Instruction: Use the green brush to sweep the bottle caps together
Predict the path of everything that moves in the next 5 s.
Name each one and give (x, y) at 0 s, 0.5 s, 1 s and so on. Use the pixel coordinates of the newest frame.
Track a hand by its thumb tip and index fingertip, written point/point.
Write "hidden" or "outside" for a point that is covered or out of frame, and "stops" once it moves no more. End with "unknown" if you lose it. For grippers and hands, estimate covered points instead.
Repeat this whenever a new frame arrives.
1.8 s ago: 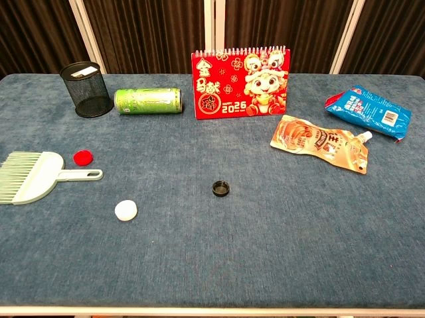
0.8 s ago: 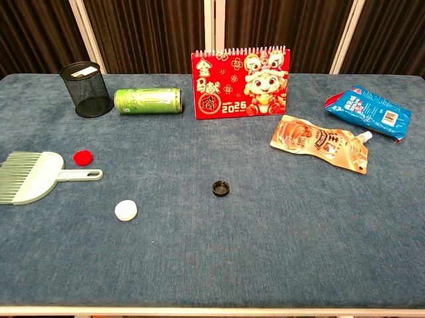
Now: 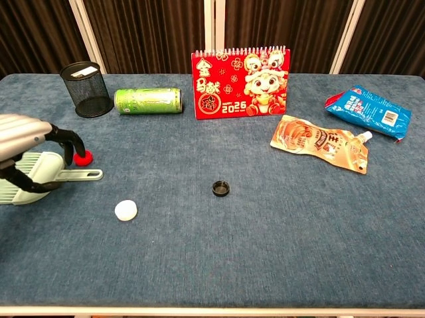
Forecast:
green brush: (39, 177) (39, 177) (39, 177) (39, 177) (39, 177) (37, 181) (37, 180) (36, 181) (34, 181) (31, 169) (34, 142)
left robot hand: (60, 184)/(83, 156) (57, 184)/(78, 157) (57, 188)/(77, 161) (60, 189)/(81, 162) (62, 187)/(83, 161) (61, 197)/(83, 171) (58, 198)/(76, 176) (61, 196)/(73, 182) (64, 191)/(71, 183) (60, 170)/(63, 160) (60, 118)/(54, 110)

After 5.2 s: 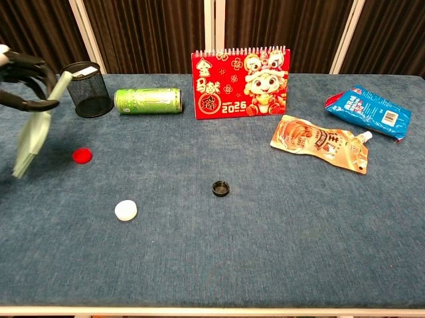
green brush: (37, 130) (78, 144) (140, 152) (161, 136) (178, 146) (199, 156) (147, 139) (116, 165) (136, 177) (169, 169) (197, 159)
red bottle cap: (82, 156) (83, 156) (143, 158) (170, 162) (181, 164) (211, 171) (211, 171) (211, 171) (211, 171) (211, 171) hidden
white bottle cap: (126, 210) (126, 210) (126, 210) (126, 210) (126, 210) (126, 210) (126, 210) (126, 210) (137, 207) (164, 200) (191, 191)
left robot hand: (58, 103)/(52, 95) (104, 122)/(98, 115) (166, 131)/(161, 124) (183, 110)/(180, 103) (204, 118)/(200, 110) (226, 127)/(222, 118) (169, 107)/(164, 100) (138, 134)/(131, 127) (161, 151)/(153, 142) (196, 145)/(187, 135) (227, 135)/(218, 126)

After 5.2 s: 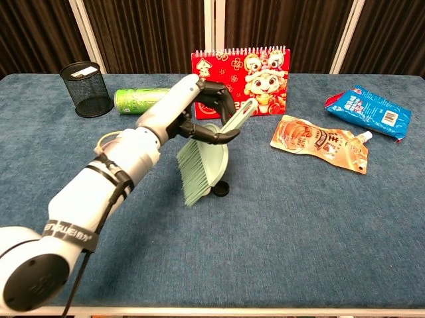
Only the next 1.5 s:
green brush: (209, 156) (215, 150) (137, 151) (105, 158)
white bottle cap: (202, 187) (211, 184) stops
left robot hand: (240, 131)/(230, 122) (246, 123)/(238, 113) (168, 137)/(166, 127) (90, 134)/(99, 104)

